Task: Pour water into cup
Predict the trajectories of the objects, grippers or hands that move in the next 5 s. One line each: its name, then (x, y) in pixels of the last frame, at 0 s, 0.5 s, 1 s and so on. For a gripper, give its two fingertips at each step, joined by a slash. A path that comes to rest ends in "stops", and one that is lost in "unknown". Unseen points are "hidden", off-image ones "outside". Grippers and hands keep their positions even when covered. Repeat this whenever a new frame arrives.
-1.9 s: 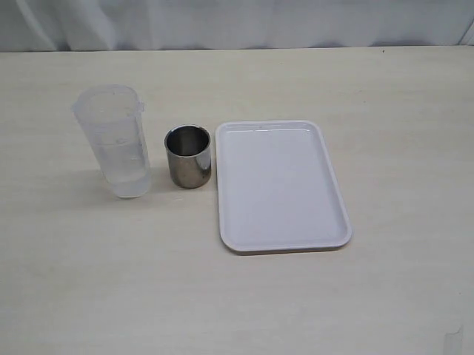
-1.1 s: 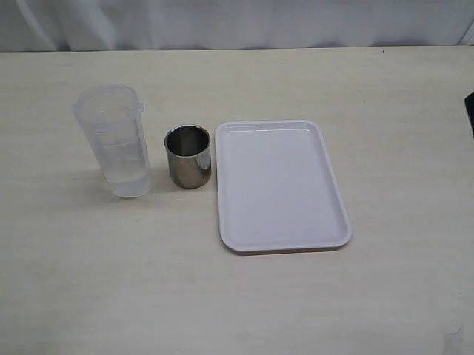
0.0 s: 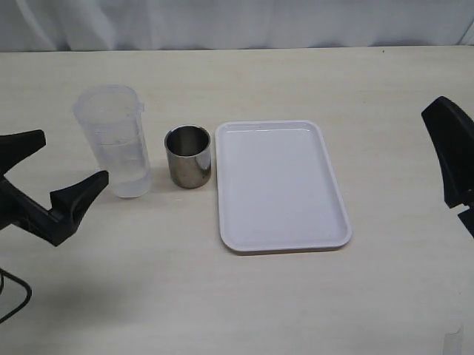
robot's left gripper: (46, 136)/(108, 175) (77, 135)/(128, 170) (91, 126)/(137, 158) (100, 109)/(144, 145) (104, 122)/(146, 155) (108, 113)/(150, 148) (115, 115)/(150, 146) (117, 118)/(148, 143) stops
robot's right gripper: (431, 99)/outside (430, 100)/outside (429, 101)/outside (428, 102)/outside (428, 103)/outside (425, 105)/outside (423, 108)/outside (413, 114)/outside (303, 137)/(354, 89) (247, 152)/(277, 110) (193, 164)/(217, 122)

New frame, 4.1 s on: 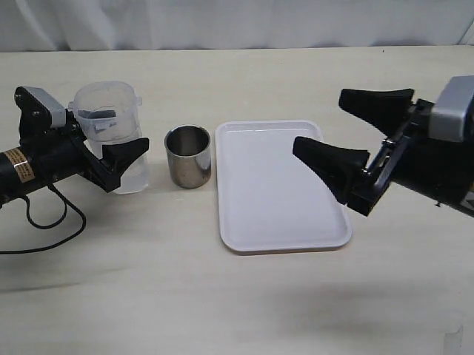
stainless steel cup: (188, 156) (188, 156) (188, 156) (187, 155) (187, 155) (187, 155) (187, 156) (183, 161) (179, 172) (176, 180) (176, 179)
robot's right gripper: (289, 140)/(334, 95) (231, 159)/(258, 115) (192, 161)/(217, 121) (196, 161)/(222, 124) (172, 172)/(196, 130) (165, 174)/(191, 132) (167, 178)/(192, 137) (170, 174)/(189, 141) (163, 199)/(176, 162) (160, 201)/(175, 158) (156, 197)/(170, 161)

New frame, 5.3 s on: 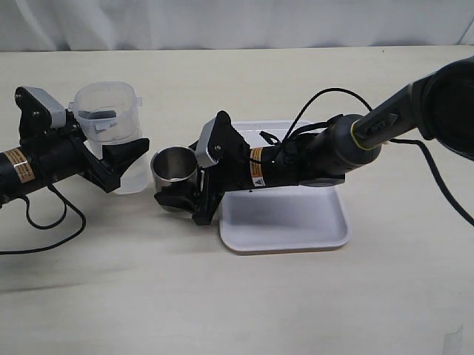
clear plastic pitcher: (112, 137) (111, 124) (122, 102) (135, 101) (142, 102) (144, 103) (146, 104) (147, 105) (144, 99) (143, 94) (147, 90)
robot's left gripper: (118, 118)/(148, 143) (115, 106)/(146, 133) (128, 80)/(156, 113) (138, 80)/(160, 122) (144, 78)/(164, 124) (147, 73)/(163, 121) (150, 71)/(160, 119) (152, 71)/(158, 117) (151, 65)/(156, 111) (148, 60)/(153, 105) (153, 57)/(157, 100)

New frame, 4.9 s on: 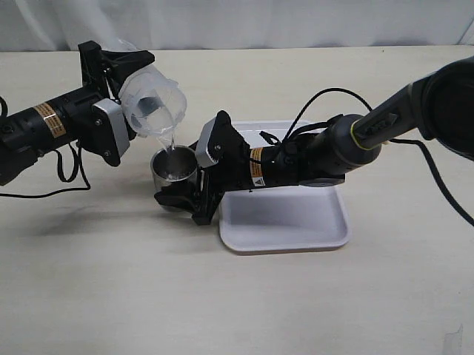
clear plastic pitcher: (147, 91) (146, 87) (146, 84) (147, 83) (147, 81) (142, 77) (118, 57) (93, 38) (83, 41) (83, 56) (84, 64)
robot's left gripper: (154, 58)/(157, 102) (153, 56)/(155, 98) (157, 57)/(155, 96) (165, 59)/(161, 97) (166, 58)/(162, 96) (166, 58)/(161, 96) (156, 51)/(164, 97) (62, 13)/(110, 27) (69, 23)/(111, 28) (73, 48)/(114, 55) (75, 57)/(115, 63)

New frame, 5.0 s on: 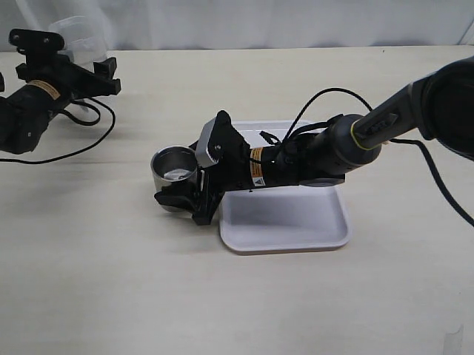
robot's left gripper: (75, 57)/(115, 63) (76, 55)/(115, 62) (75, 66)/(118, 74) (57, 72)/(104, 75) (38, 79)/(90, 85) outside/(59, 58) outside outside outside outside outside

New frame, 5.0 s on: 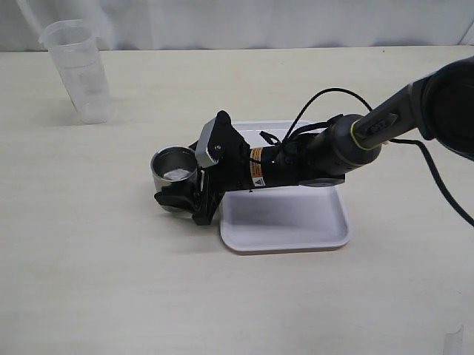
stainless steel cup: (176, 179) (176, 179) (176, 179) (176, 179) (176, 179) (176, 179) (176, 179) (176, 178) (176, 177) (179, 159) (211, 140)
robot's right gripper: (156, 197)/(170, 161) (156, 197)/(170, 161) (156, 197)/(170, 161) (156, 197)/(170, 161) (156, 197)/(170, 161) (156, 197)/(170, 161) (156, 197)/(170, 161) (154, 194)/(171, 162) (155, 195)/(171, 160) (158, 177)/(174, 140) (189, 154)/(207, 122)

